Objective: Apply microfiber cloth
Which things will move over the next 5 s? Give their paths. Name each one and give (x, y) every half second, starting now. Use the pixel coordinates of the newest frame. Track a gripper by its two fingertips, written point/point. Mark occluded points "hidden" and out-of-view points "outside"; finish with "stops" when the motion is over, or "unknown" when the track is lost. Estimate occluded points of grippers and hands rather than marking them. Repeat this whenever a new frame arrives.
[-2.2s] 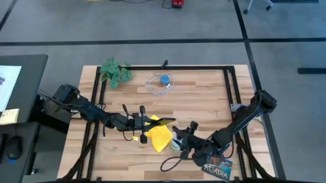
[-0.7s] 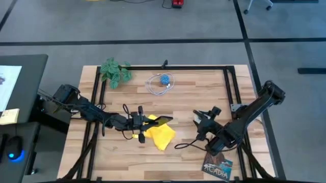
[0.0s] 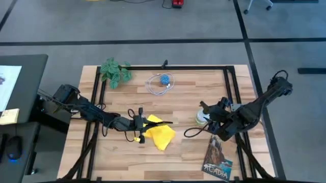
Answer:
yellow microfiber cloth: (160, 133) (161, 132) (161, 132) (162, 134) (162, 135) (160, 134) (157, 133) (156, 133) (164, 146) (161, 137) (159, 128)
black smartphone: (160, 124) (162, 128) (163, 130) (163, 130) (163, 129) (158, 125) (156, 125) (155, 125) (156, 124) stops
left gripper: (158, 123)/(158, 125) (159, 126)/(159, 129) (160, 128)/(159, 131) (160, 129)/(159, 131) (159, 128)/(159, 131) (155, 126)/(155, 128) (152, 125)/(153, 128) (151, 125)/(152, 128) (152, 125)/(153, 128) stops
right gripper: (203, 117)/(208, 110) (200, 122)/(206, 112) (200, 125)/(207, 113) (205, 126)/(210, 115) (205, 133)/(210, 122) (175, 145)/(181, 136) (158, 139)/(161, 132) (157, 136)/(159, 134) (166, 147)/(168, 145) (164, 140)/(165, 138) (161, 132)/(162, 130)

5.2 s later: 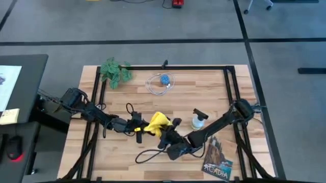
yellow microfiber cloth: (158, 124) (156, 122) (166, 124) (165, 120) (161, 118) (155, 120) (153, 125) (157, 129) (162, 131) (163, 133) (158, 134)
black smartphone: (158, 126) (159, 125) (158, 126) (158, 126) (159, 126) (160, 123) (161, 123) (162, 123) (163, 122) stops
right gripper: (160, 129)/(161, 127) (158, 126)/(159, 124) (167, 128)/(169, 126) (166, 126)/(168, 123) (163, 125)/(165, 122) (155, 127)/(157, 125) (155, 129)/(156, 127) (159, 132)/(160, 130) (164, 135)/(166, 133) (165, 136)/(167, 134) (161, 134)/(162, 131)

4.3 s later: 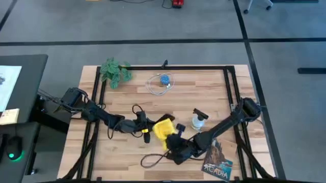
yellow microfiber cloth: (165, 132) (160, 133) (160, 132) (161, 132) (160, 133) (167, 127) (168, 127) (166, 133) (163, 140) (163, 144) (165, 145)
black smartphone: (164, 121) (164, 121) (164, 120) (163, 121) (164, 122) (163, 122) (161, 124) (159, 126) (157, 128) (154, 130) (152, 135)
left gripper: (159, 123)/(159, 125) (159, 123)/(160, 125) (159, 122)/(160, 125) (159, 122)/(159, 125) (159, 123)/(159, 126) (159, 124)/(159, 126) (157, 126)/(158, 128) (155, 127)/(155, 129) (153, 128)/(153, 130) (150, 130)/(150, 133) (147, 135)/(147, 138)
right gripper: (167, 137)/(169, 135) (163, 135)/(164, 132) (163, 131)/(165, 129) (163, 131)/(165, 129) (161, 134)/(162, 131) (169, 128)/(170, 125) (169, 128)/(171, 123) (166, 134)/(169, 128) (163, 141)/(166, 132) (158, 144)/(162, 134) (151, 141)/(154, 132)

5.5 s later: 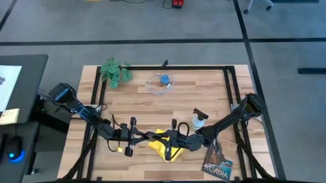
yellow microfiber cloth: (166, 146) (166, 146) (166, 146) (166, 146) (165, 146) (161, 144) (157, 140) (157, 136) (159, 136) (159, 138) (158, 140)
black smartphone: (154, 136) (157, 138) (157, 138) (157, 137) (153, 131) (151, 128) stops
left gripper: (149, 136)/(149, 138) (151, 135)/(150, 143) (154, 134)/(152, 141) (154, 135)/(153, 138) (152, 128)/(152, 132) (150, 126)/(150, 128) stops
right gripper: (153, 138)/(154, 135) (155, 138)/(156, 136) (155, 138)/(155, 135) (155, 140)/(156, 135) (158, 143)/(160, 140) (157, 144)/(158, 141) (153, 142)/(154, 139) (152, 139)/(154, 136) (155, 138)/(157, 136) (154, 140)/(156, 138) (154, 142)/(155, 140)

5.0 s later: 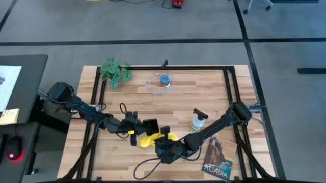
yellow microfiber cloth: (158, 140) (158, 137) (160, 135) (163, 132) (162, 130) (159, 129) (157, 129) (160, 126) (167, 141) (161, 142) (158, 129)
right gripper: (154, 142)/(155, 140) (154, 138)/(155, 136) (156, 135)/(158, 132) (161, 132)/(163, 129) (161, 130)/(163, 127) (157, 128)/(158, 126) (153, 130)/(155, 128) (157, 124)/(158, 122) (165, 139)/(167, 136) (159, 141)/(161, 138) (156, 128)/(158, 126)

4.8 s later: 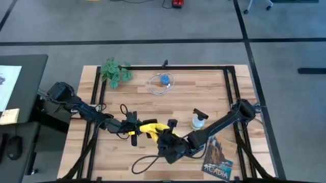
yellow microfiber cloth: (157, 131) (159, 125) (155, 131) (151, 134) (171, 137) (168, 154) (171, 158) stops
black smartphone: (151, 129) (151, 129) (151, 127) (151, 126) (152, 129) (150, 138) (148, 146) (149, 144) (150, 143) (150, 143) (154, 139)
left gripper: (150, 126)/(150, 129) (150, 127)/(150, 129) (149, 125)/(150, 128) (149, 125)/(150, 127) (150, 126)/(151, 129) (150, 135)/(149, 137) (148, 142)/(147, 145) (149, 140)/(148, 143) (150, 138)/(149, 142) (150, 132)/(147, 139) (149, 124)/(146, 132)
right gripper: (155, 132)/(157, 130) (158, 123)/(159, 120) (153, 129)/(155, 127) (149, 133)/(151, 131) (167, 137)/(169, 135) (165, 152)/(166, 150) (156, 153)/(157, 144) (152, 146)/(151, 137) (152, 141)/(151, 139) (153, 141)/(152, 139) (156, 139)/(155, 137)

